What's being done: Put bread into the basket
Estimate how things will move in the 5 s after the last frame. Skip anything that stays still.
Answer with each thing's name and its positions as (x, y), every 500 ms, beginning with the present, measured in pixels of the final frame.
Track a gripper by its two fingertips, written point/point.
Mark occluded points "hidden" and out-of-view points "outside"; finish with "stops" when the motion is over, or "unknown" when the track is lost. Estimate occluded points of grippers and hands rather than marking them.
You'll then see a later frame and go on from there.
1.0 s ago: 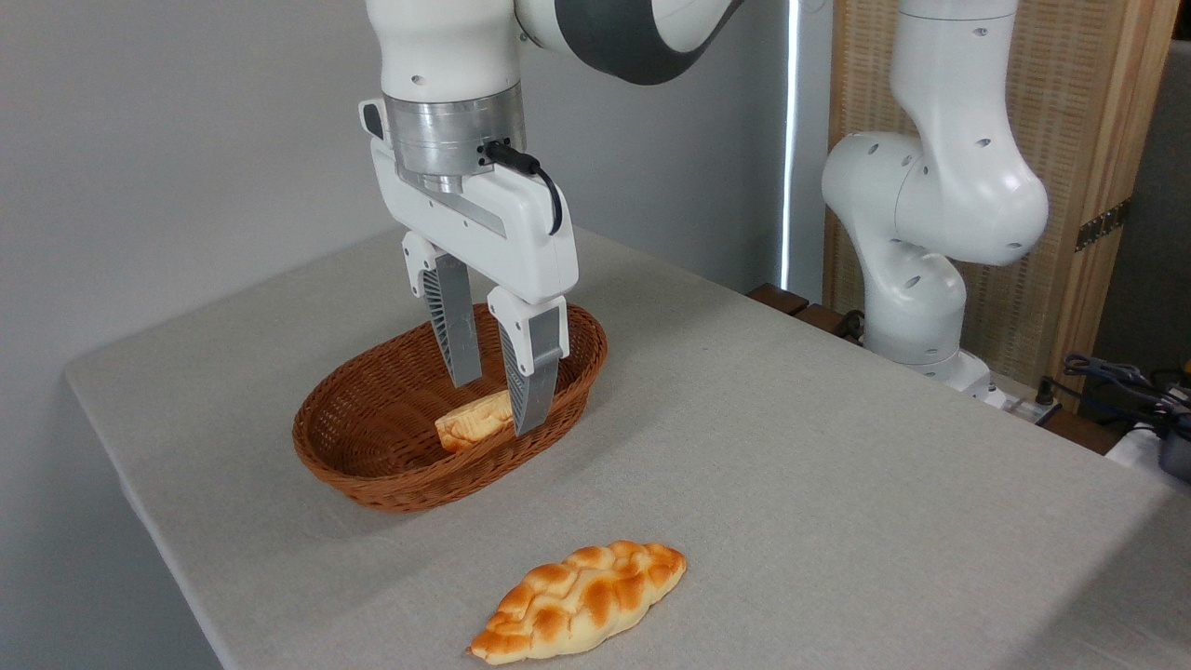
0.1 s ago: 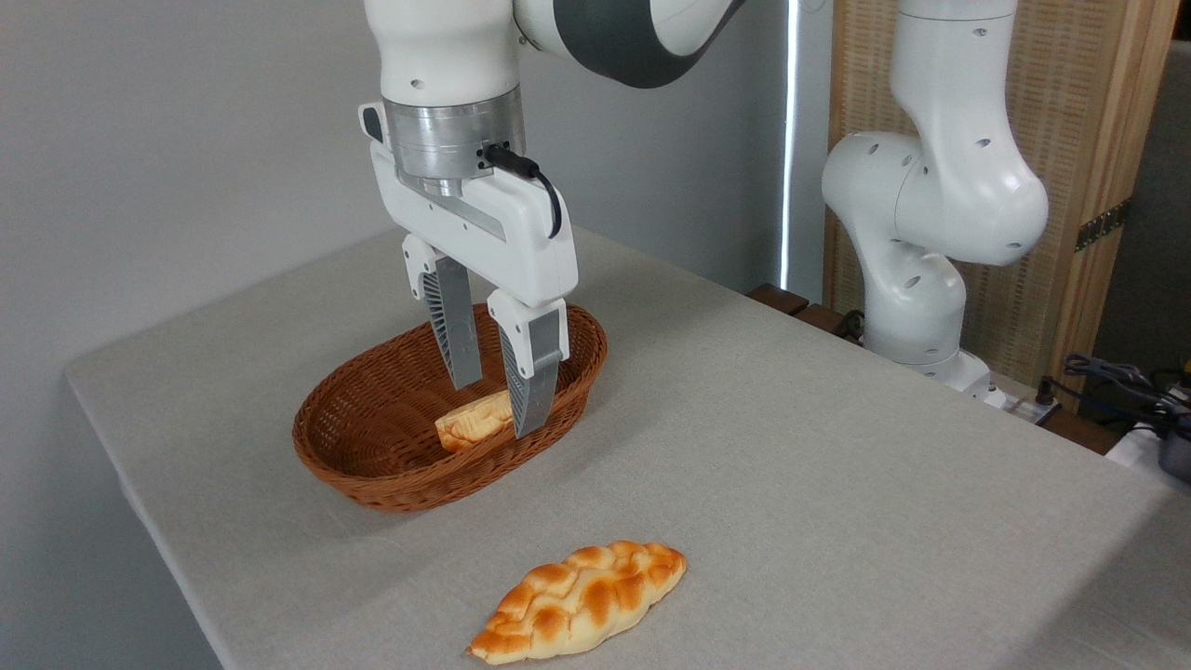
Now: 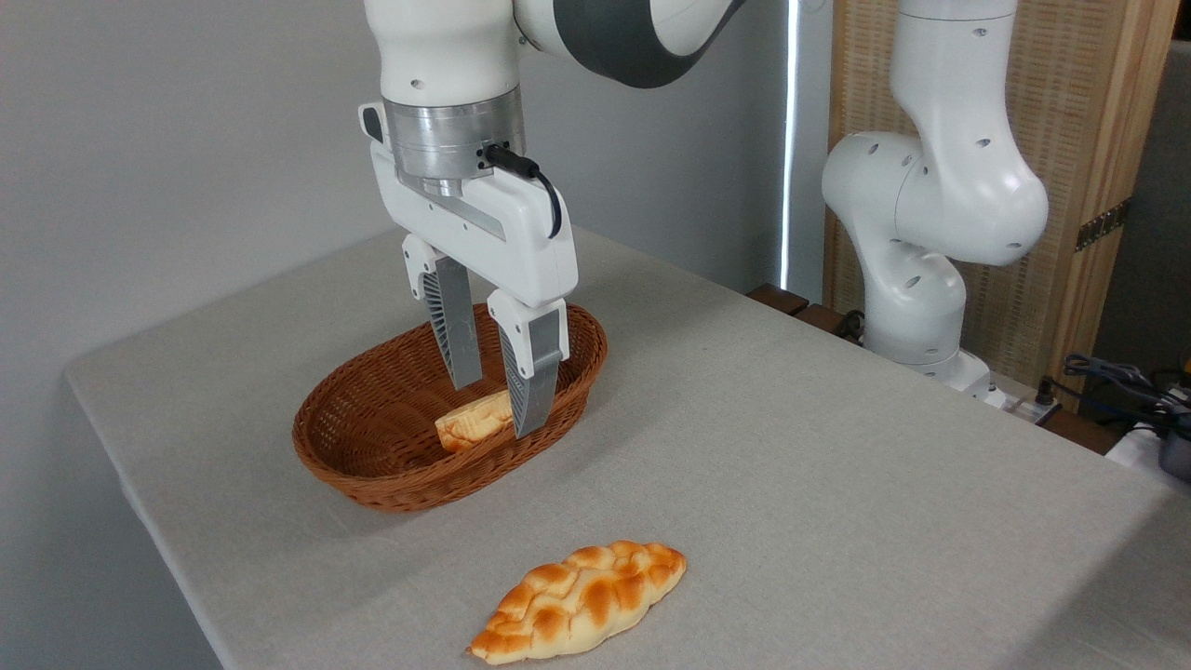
robot gripper: (467, 385)/(528, 432) (467, 386)/(528, 432) (467, 387)/(528, 434) (467, 387)/(528, 434) (469, 389)/(530, 435) (507, 454)/(572, 505) (545, 519)/(613, 574) (550, 562)/(618, 619) (553, 568)/(620, 625) stops

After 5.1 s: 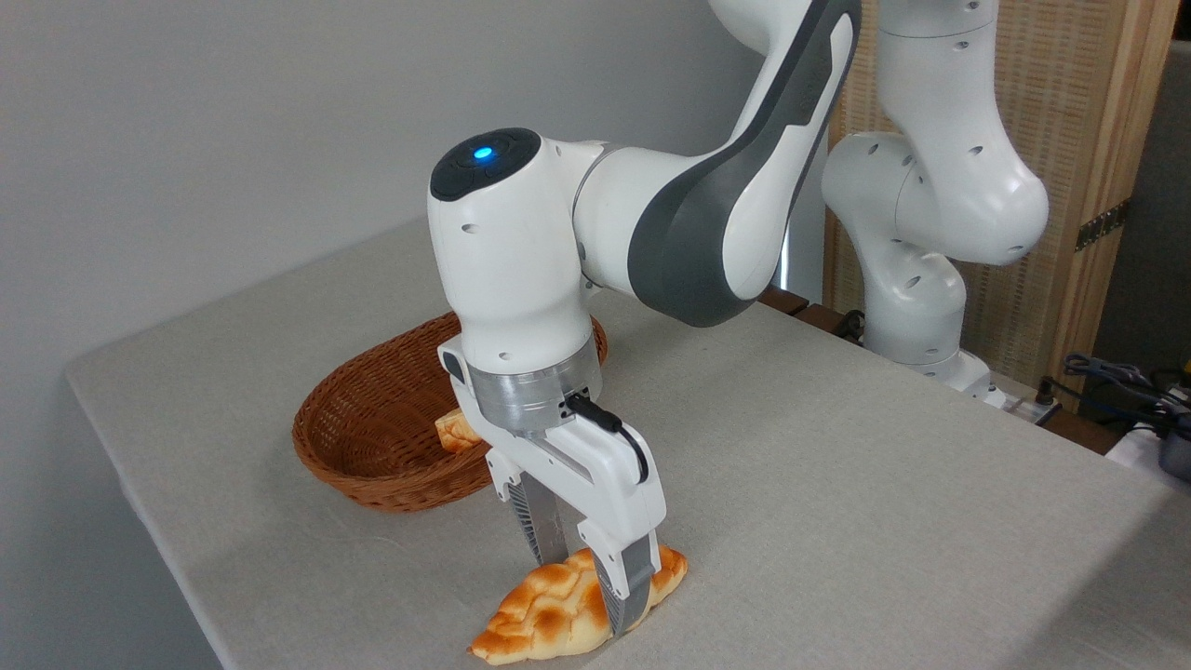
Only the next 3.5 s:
long braided bread: (579, 603) (579, 603) (486, 498) (430, 397) (433, 381) (432, 400) (421, 389) (421, 389)
small bread roll: (478, 423) (478, 423) hidden hidden (478, 423) (476, 411) (473, 393) (473, 393)
robot gripper: (556, 575)/(623, 633) (566, 582)/(610, 618) (477, 474)/(518, 510) (422, 376)/(460, 408) (419, 344)/(460, 377) (408, 344)/(459, 382) (398, 351)/(458, 393) (417, 372)/(478, 417)

